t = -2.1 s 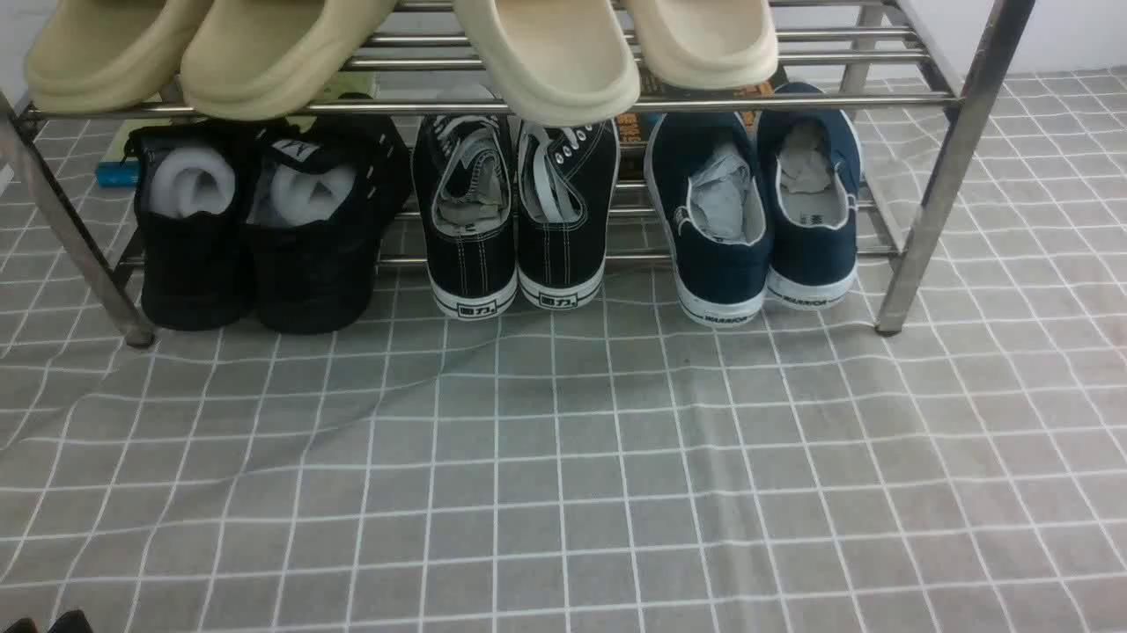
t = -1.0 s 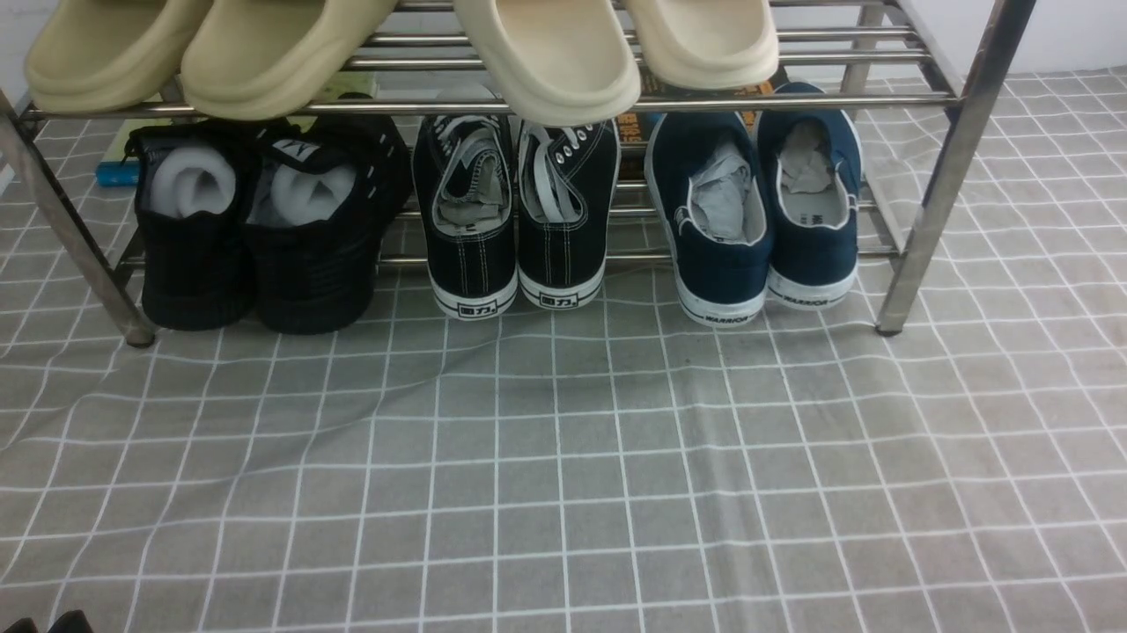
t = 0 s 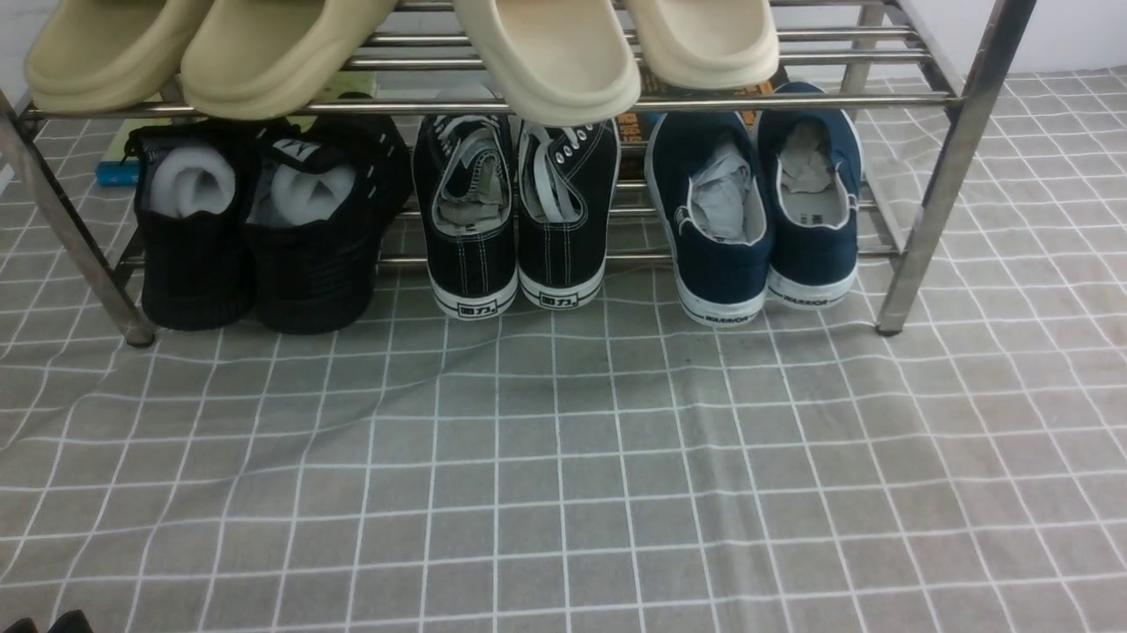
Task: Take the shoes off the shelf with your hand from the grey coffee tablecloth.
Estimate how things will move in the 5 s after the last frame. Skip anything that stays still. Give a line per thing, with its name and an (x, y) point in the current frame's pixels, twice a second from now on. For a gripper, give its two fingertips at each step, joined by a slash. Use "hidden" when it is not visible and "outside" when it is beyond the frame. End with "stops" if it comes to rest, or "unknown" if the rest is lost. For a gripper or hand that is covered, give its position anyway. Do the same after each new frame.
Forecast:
navy slip-on shoe: (708, 207) (708, 207) (708, 207) (708, 207) (724, 229) (739, 283) (728, 414) (693, 437) (690, 464) stops
navy slip-on shoe: (810, 195) (810, 195) (810, 195) (810, 195) (810, 195) (810, 195) (810, 195) (810, 195) (810, 195) (809, 198) (819, 237)
robot's right gripper: outside (898, 394)/(902, 393) (708, 228)/(754, 213) (661, 249)/(712, 225) (693, 258)/(700, 255) (715, 323)/(723, 319) (682, 464)/(690, 460) (642, 481)/(672, 469) (747, 252)/(804, 232) (784, 218)/(834, 204) (808, 249)/(813, 248)

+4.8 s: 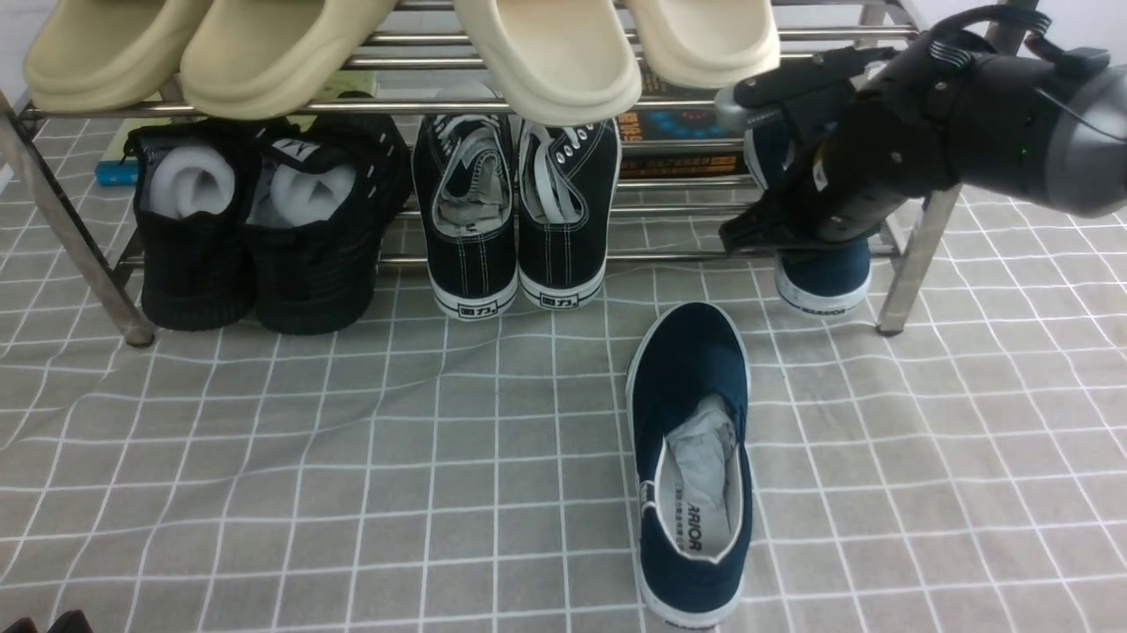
navy slip-on shoe: (808, 202) (836, 288) (863, 375) (854, 403) (834, 448) (825, 460) stops
robot's right gripper: (783, 240)/(813, 230) (867, 304)/(873, 302) (821, 442)/(826, 440) (797, 483)/(803, 481) (788, 522)/(795, 520) (781, 488)/(840, 471) (1020, 446)/(1020, 446) (963, 488)/(963, 488) (1048, 524)/(1050, 523) outside outside

